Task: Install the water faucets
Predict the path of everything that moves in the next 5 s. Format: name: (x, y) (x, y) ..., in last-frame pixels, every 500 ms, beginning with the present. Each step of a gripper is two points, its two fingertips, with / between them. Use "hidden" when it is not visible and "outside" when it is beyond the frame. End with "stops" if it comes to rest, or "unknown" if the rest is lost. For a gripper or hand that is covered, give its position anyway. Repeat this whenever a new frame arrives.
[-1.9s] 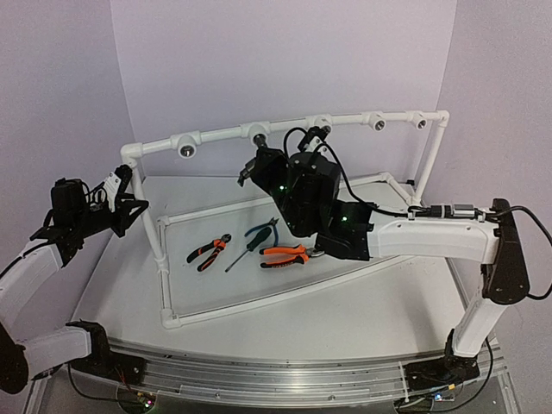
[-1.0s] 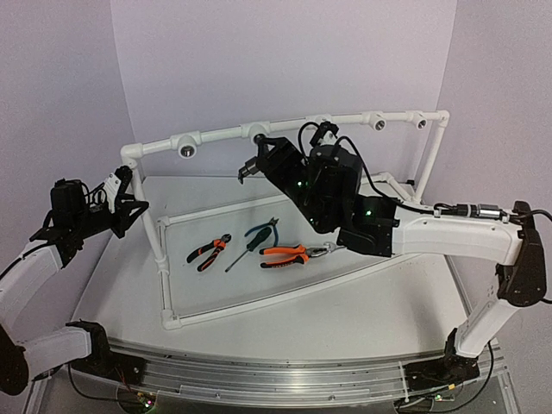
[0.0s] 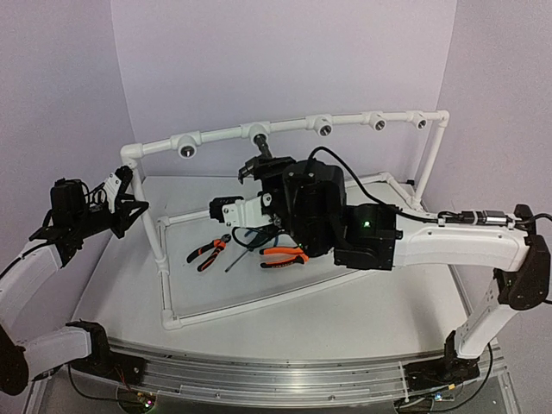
dark metal faucet: (256, 161) (256, 161) (255, 160) (259, 156) hidden (273, 148) stops
robot's right gripper: (261, 191)/(258, 159) (264, 177)/(256, 155) (260, 166)/(256, 154) (256, 162)/(257, 150) (257, 156)/(269, 148) (264, 150)/(276, 150) (265, 150)/(277, 150) (262, 158)/(293, 155) (284, 178)/(320, 160) (299, 132)/(339, 115) (284, 125)/(324, 113)

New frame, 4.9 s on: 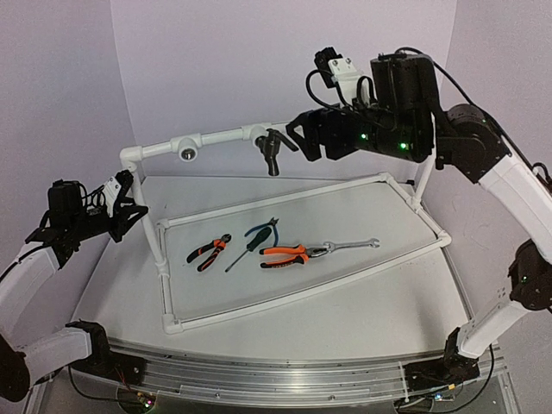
dark metal faucet: (273, 149) (273, 149) (274, 151) (276, 158) (273, 165) (267, 166) (267, 166) (267, 166) hidden hidden hidden
robot's right gripper: (288, 129)/(328, 117) (260, 132)/(296, 121) (271, 132)/(290, 128) (295, 150)/(312, 150) (277, 176)/(294, 177) (272, 188)/(288, 191) (319, 166)/(344, 150) (291, 182)/(280, 141) (284, 192)/(252, 164) (280, 194)/(255, 177) (276, 192)/(256, 179)

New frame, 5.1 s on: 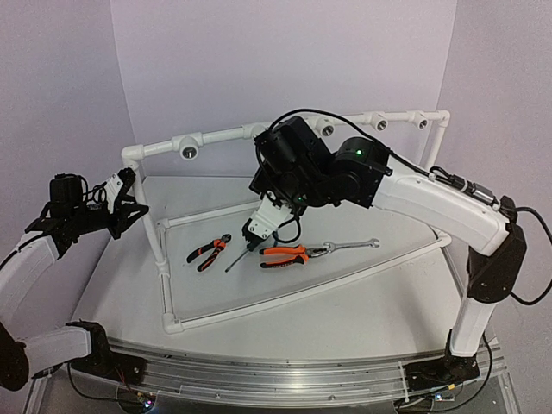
robot's right gripper: (275, 192)/(257, 180) (264, 197)/(253, 191) (249, 189)/(246, 186) (240, 182)/(239, 178) (213, 225)/(212, 188) (239, 132)/(280, 106) (272, 178)/(279, 130) (266, 193)/(246, 163) (269, 193)/(250, 172) (263, 177)/(252, 165) (255, 171)/(249, 160)

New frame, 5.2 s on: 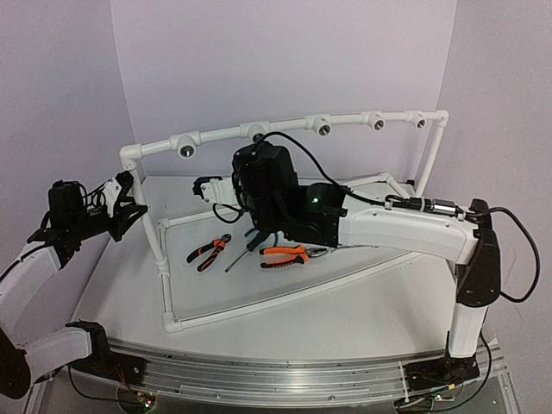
dark metal faucet: (257, 155) (263, 151) hidden (275, 153) (275, 152) (273, 151) stops
robot's right gripper: (250, 166)/(247, 154) (248, 154)/(259, 144) (259, 144)/(273, 142) (265, 144)/(279, 143) (263, 145)/(283, 142) (260, 167)/(294, 158) (267, 186)/(302, 170) (260, 175)/(282, 168) (263, 160)/(282, 156) (266, 160)/(276, 158) (267, 159)/(276, 157)

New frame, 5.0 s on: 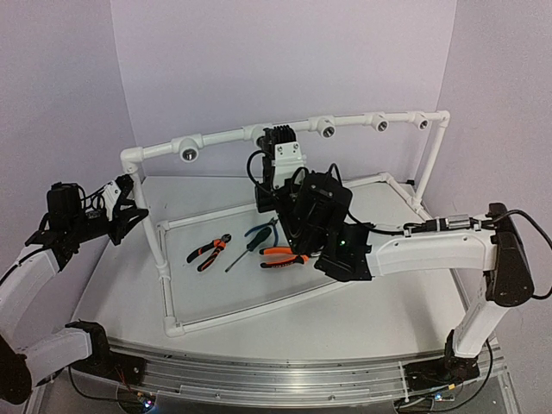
dark metal faucet: (271, 149) (271, 148) (270, 146) (265, 140) (246, 136) (232, 134) stops
white PVC pipe frame: (285, 213) (284, 213) (284, 210) (283, 205) (278, 199) (272, 196) stops
robot's left gripper: (143, 208)/(148, 214) (143, 208)/(148, 214) (143, 204)/(148, 210) (144, 193)/(148, 198) (135, 186)/(139, 192) (117, 214)/(120, 218) (113, 219)/(119, 226) (121, 222)/(133, 235) (126, 224)/(138, 238) (128, 227)/(140, 241) (129, 229)/(140, 243)
robot's right gripper: (267, 159)/(276, 157) (266, 158)/(277, 156) (250, 177)/(287, 167) (300, 198)/(338, 186) (323, 212)/(357, 200) (323, 216)/(357, 204) (335, 214)/(364, 208) (287, 125)/(293, 124) (247, 135)/(247, 135) (239, 126)/(239, 126) (238, 127)/(238, 127)

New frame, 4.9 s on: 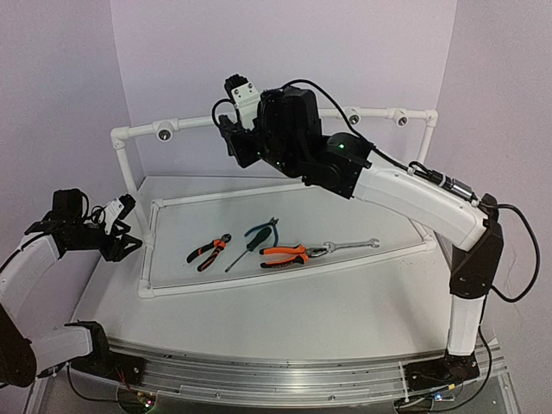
robot's right gripper: (237, 127)/(237, 127) (244, 149)/(244, 149) (241, 166)/(274, 155) (208, 141)/(246, 124) (215, 127)/(240, 119) (220, 130)/(237, 125) (222, 128)/(235, 126) (222, 128)/(238, 127) (204, 138)/(236, 131) (208, 131)/(240, 124) (221, 112)/(244, 108)

